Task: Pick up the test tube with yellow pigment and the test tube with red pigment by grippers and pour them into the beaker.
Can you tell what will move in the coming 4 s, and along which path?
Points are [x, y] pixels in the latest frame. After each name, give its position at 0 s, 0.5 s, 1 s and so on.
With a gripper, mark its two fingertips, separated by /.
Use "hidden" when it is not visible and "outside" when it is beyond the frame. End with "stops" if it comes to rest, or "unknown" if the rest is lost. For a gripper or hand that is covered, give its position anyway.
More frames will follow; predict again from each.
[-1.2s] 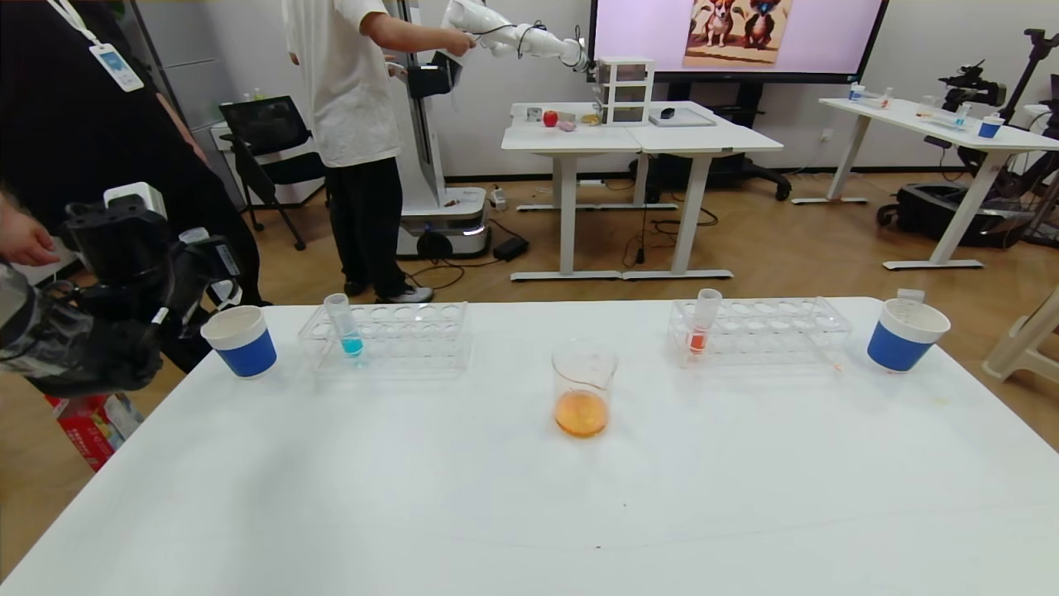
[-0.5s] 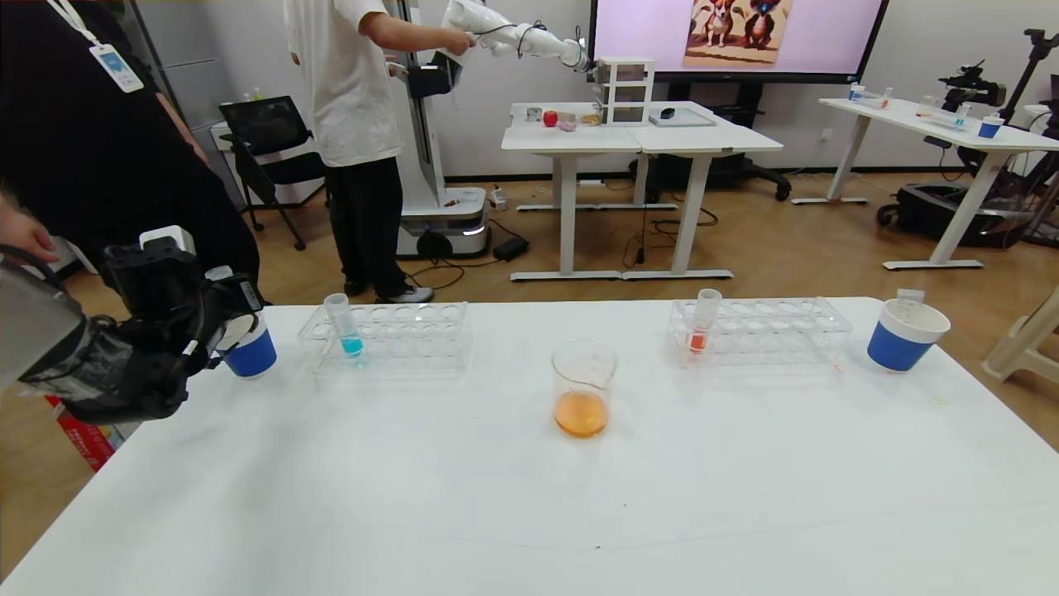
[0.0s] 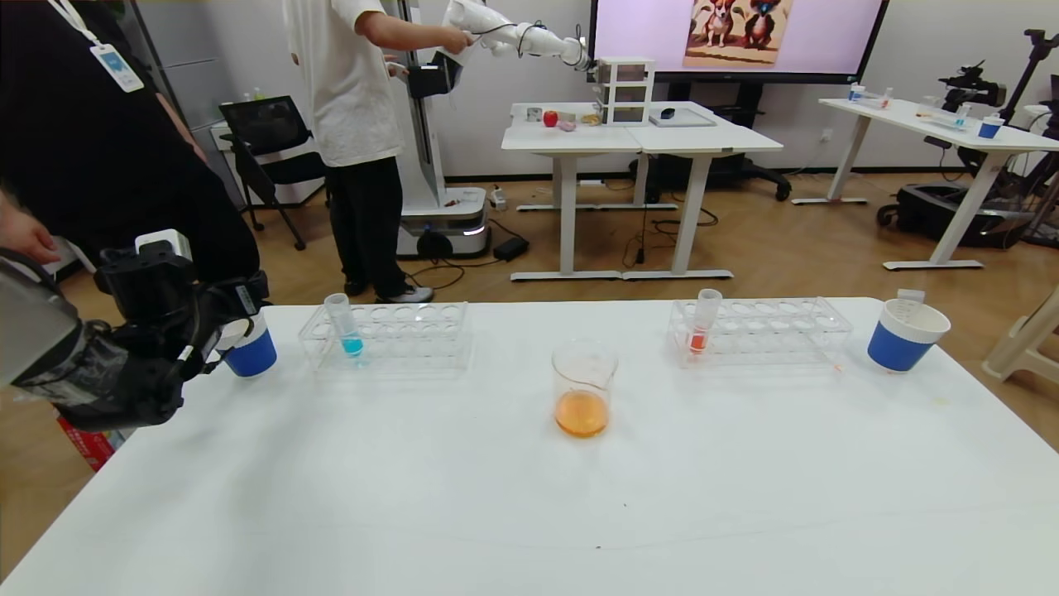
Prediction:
robot's left gripper: [189, 292]/[262, 274] [232, 236]/[306, 222] [291, 197]/[369, 191] [236, 138]/[334, 133] [36, 171]/[172, 162] outside outside outside outside

